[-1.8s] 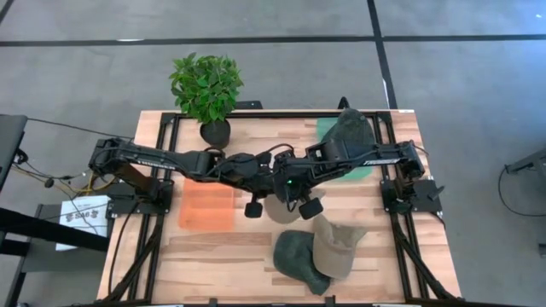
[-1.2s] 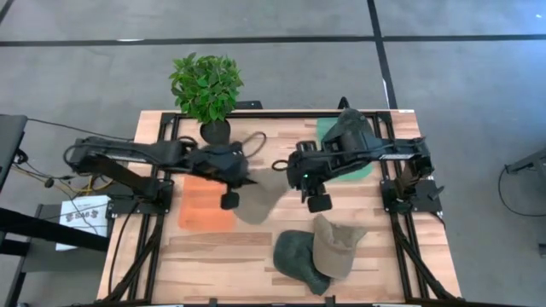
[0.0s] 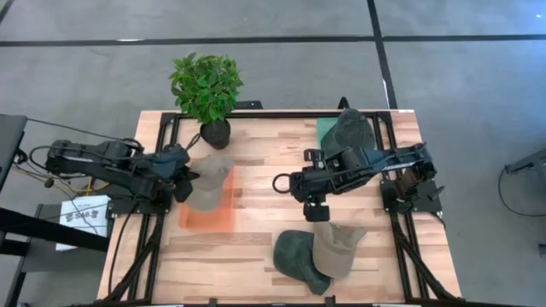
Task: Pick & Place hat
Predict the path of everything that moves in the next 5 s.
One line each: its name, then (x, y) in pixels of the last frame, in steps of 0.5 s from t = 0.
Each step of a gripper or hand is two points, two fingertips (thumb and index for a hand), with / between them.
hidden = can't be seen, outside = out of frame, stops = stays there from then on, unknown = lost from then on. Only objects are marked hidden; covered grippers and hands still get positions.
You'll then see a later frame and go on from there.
tan baseball cap: (207, 182) (216, 189) stops
robot's left gripper: (199, 175)/(199, 175) (208, 183)/(208, 183) (206, 180)/(206, 181) (204, 176)/(206, 179) (199, 173)/(205, 182) (193, 169)/(200, 179) (192, 167)/(199, 178) (210, 172)/(210, 173) (235, 187)/(235, 187) (247, 185)/(247, 185) (247, 187)/(247, 187)
robot's right gripper: (302, 192)/(302, 185) (296, 193)/(297, 186) (294, 197)/(294, 191) (291, 198)/(291, 192) (287, 199)/(288, 192) (286, 194)/(287, 188) (284, 190)/(285, 183) (273, 178)/(275, 172) (288, 179)/(291, 174) (308, 207)/(312, 203) (335, 225)/(335, 225)

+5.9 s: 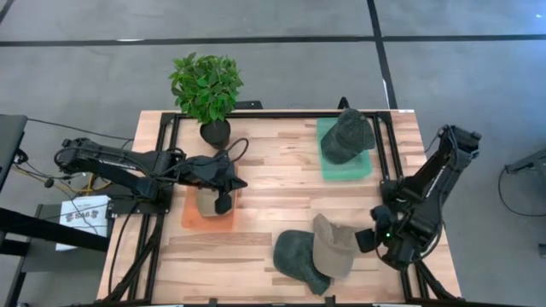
tan baseball cap: (335, 246) (334, 244) (332, 242) (330, 240) (322, 219) (310, 188) (296, 162) (291, 158) (290, 160) (283, 163) (278, 168)
robot's left gripper: (247, 185)/(247, 185) (247, 182)/(247, 182) (247, 181)/(247, 181) (247, 181)/(247, 181) (247, 182)/(248, 183) (252, 174)/(255, 184) (259, 157)/(262, 172) (264, 148)/(266, 165) (266, 153)/(263, 170) (266, 152)/(264, 168) (265, 162)/(265, 166)
robot's right gripper: (364, 239)/(371, 237) (356, 238)/(368, 236) (351, 232)/(359, 231) (347, 226)/(348, 226) (337, 206)/(337, 206) (327, 178)/(327, 177) (316, 151)/(316, 151) (314, 150)/(314, 150) (313, 151)/(314, 151) (298, 156)/(298, 156) (296, 158)/(297, 157)

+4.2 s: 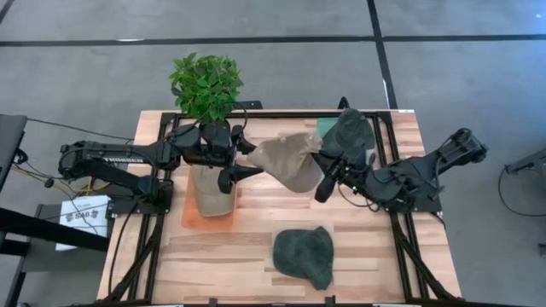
tan baseball cap: (289, 160) (278, 165) (278, 170) (267, 180) (226, 188) (216, 189) (219, 192) (221, 196) (220, 197) stops
robot's left gripper: (266, 153)/(263, 170) (266, 154)/(264, 166) (265, 168)/(265, 169) (260, 178)/(260, 178) (228, 179)/(228, 179) (223, 179)/(223, 179) (234, 186)/(234, 186) (227, 191)/(227, 191) (215, 189)/(215, 189) (208, 179)/(208, 179) (207, 182)/(208, 184)
robot's right gripper: (311, 151)/(311, 150) (296, 156)/(297, 156) (295, 160)/(295, 160) (292, 175)/(295, 168) (307, 184)/(313, 174) stops

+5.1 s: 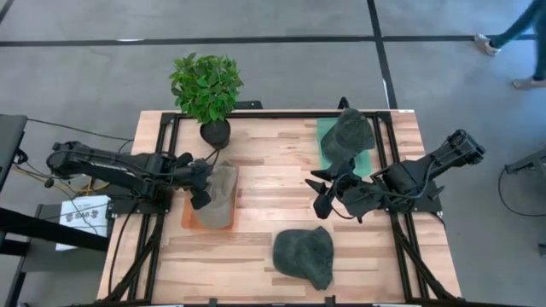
dark green baseball cap: (305, 257) (305, 257) (305, 257) (305, 257) (305, 257) (305, 257) (305, 257) (305, 257) (305, 257) (302, 252) (297, 241)
robot's left gripper: (207, 181)/(208, 184) (205, 169)/(209, 178) (205, 166)/(209, 175) (219, 169)/(220, 173) (250, 197)/(250, 197) (270, 209)/(270, 209) (263, 210)/(263, 210) (261, 215)/(261, 215) stops
robot's right gripper: (306, 180)/(310, 174) (303, 175)/(308, 169) (302, 166)/(307, 161) (293, 173)/(298, 168) (316, 195)/(317, 194) (343, 234)/(343, 234) (347, 284)/(347, 284) (331, 294)/(336, 293) (325, 291)/(336, 288) (314, 288)/(324, 286) (312, 265)/(319, 263)

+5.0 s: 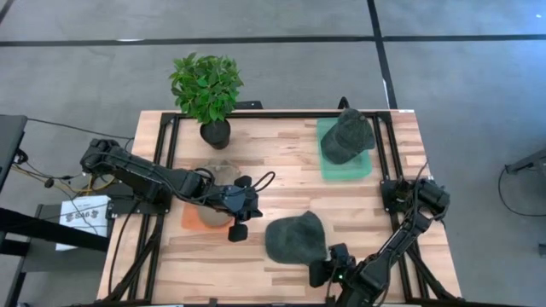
dark green baseball cap: (297, 241) (289, 229) (292, 214) (309, 183) (339, 149) (342, 144) (345, 139) stops
robot's left gripper: (262, 215)/(262, 216) (262, 216)/(262, 216) (242, 196)/(242, 196) (227, 200)/(227, 200) (235, 191)/(235, 191) (240, 175)/(240, 175) stops
robot's right gripper: (312, 265)/(319, 263) (310, 245)/(310, 245) (305, 221)/(306, 221) (309, 178)/(309, 178) (341, 126)/(341, 126) (353, 103)/(353, 103) (355, 125)/(355, 124) (355, 145)/(355, 145) (362, 152)/(364, 150) (364, 148)/(373, 142) (343, 146)/(344, 145)

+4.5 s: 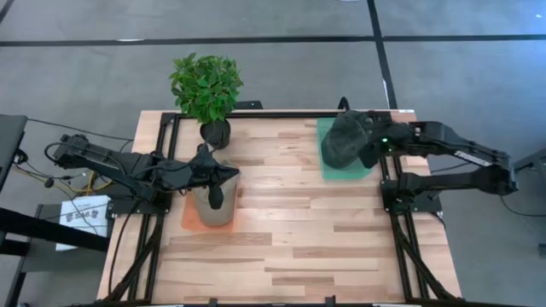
person's hand: outside outside outside outside outside outside outside (375, 72)/(370, 78) (478, 140)/(479, 149) (467, 201)/(476, 211) outside
robot's left gripper: (239, 171)/(239, 171) (237, 174)/(237, 174) (237, 192)/(237, 192) (228, 188)/(228, 188) (216, 183)/(216, 183) (209, 183)/(209, 183) (212, 187)/(212, 187) stops
robot's right gripper: (364, 148)/(373, 142) (343, 146)/(344, 145) (313, 172)/(313, 172) (295, 174)/(295, 174) (295, 168)/(295, 168) (295, 167)/(295, 167) (295, 167)/(295, 167) (303, 184)/(303, 184) (304, 195)/(304, 195) (317, 190)/(317, 190) (327, 180)/(327, 180)

